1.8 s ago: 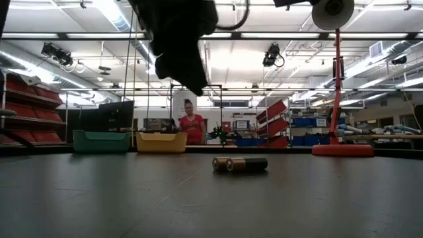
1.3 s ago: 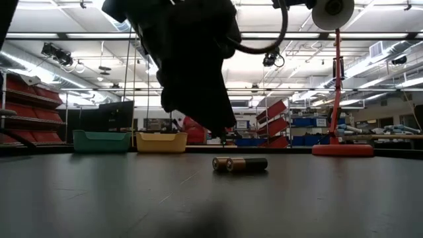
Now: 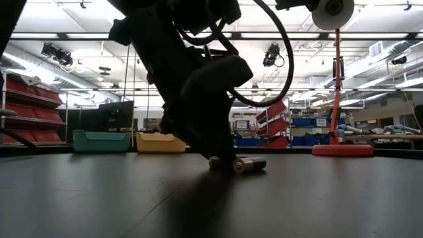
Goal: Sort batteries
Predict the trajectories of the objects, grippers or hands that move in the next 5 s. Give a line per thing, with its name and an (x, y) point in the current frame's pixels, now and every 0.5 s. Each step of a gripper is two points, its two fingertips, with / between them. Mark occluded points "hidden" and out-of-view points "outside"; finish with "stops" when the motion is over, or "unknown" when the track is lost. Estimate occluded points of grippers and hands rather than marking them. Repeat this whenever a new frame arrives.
black and copper battery: (228, 163) (226, 161) (178, 141) (149, 129) hidden hidden hidden hidden hidden hidden hidden
black and copper battery: (250, 165) (249, 165) (249, 165) (249, 165) (249, 165) (249, 165) (249, 165) (249, 165) (241, 162) (221, 151) hidden
left gripper: (231, 169)/(223, 166) (227, 167)/(221, 164) (179, 143)/(175, 142) (153, 129)/(147, 129) (173, 112)/(163, 115) (209, 99)/(198, 107) (241, 129)/(223, 137) (265, 156)/(245, 162) (251, 168)/(246, 165) (221, 152)/(217, 151) (192, 144)/(187, 143)
right gripper: (277, 10)/(275, 6) (275, 7)/(273, 3) (275, 8)/(273, 2) (275, 9)/(271, 2) (272, 13)/(268, 5) (269, 17)/(266, 8) (268, 17)/(266, 8) (267, 17)/(265, 8) (268, 19)/(266, 10) (266, 21)/(264, 13) (258, 23)/(254, 15)

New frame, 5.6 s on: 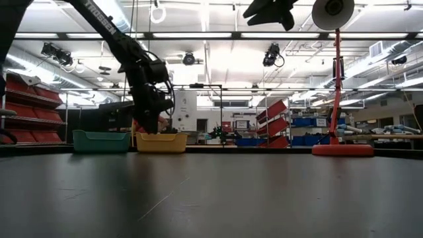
left gripper: (156, 135)/(150, 135) (168, 104)/(159, 106) (164, 84)/(159, 88) (149, 88)/(145, 91) (132, 97)/(129, 99) (123, 108)/(120, 110) (120, 120)/(118, 122) (120, 121)/(118, 122) (120, 121)/(118, 122) (120, 117)/(118, 119) (121, 107)/(119, 109)
right gripper: (248, 24)/(243, 17) (266, 24)/(263, 16) (293, 37)/(292, 29) (311, 47)/(311, 42) (325, 52)/(325, 49) (327, 65)/(327, 62) (322, 81)/(322, 79) (321, 81)/(321, 79) (321, 82)/(321, 79) (322, 76)/(323, 73) (325, 62)/(326, 59)

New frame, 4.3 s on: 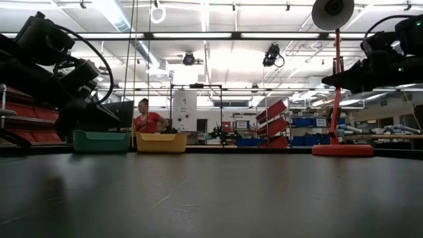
left gripper: (120, 120)/(118, 122) (120, 111)/(118, 113) (121, 102)/(119, 103) (120, 87)/(118, 90) (117, 71)/(116, 73) stops
right gripper: (321, 82)/(321, 79) (324, 67)/(325, 65) (327, 53)/(328, 50) (330, 43)/(331, 40) (332, 40)/(333, 38) stops

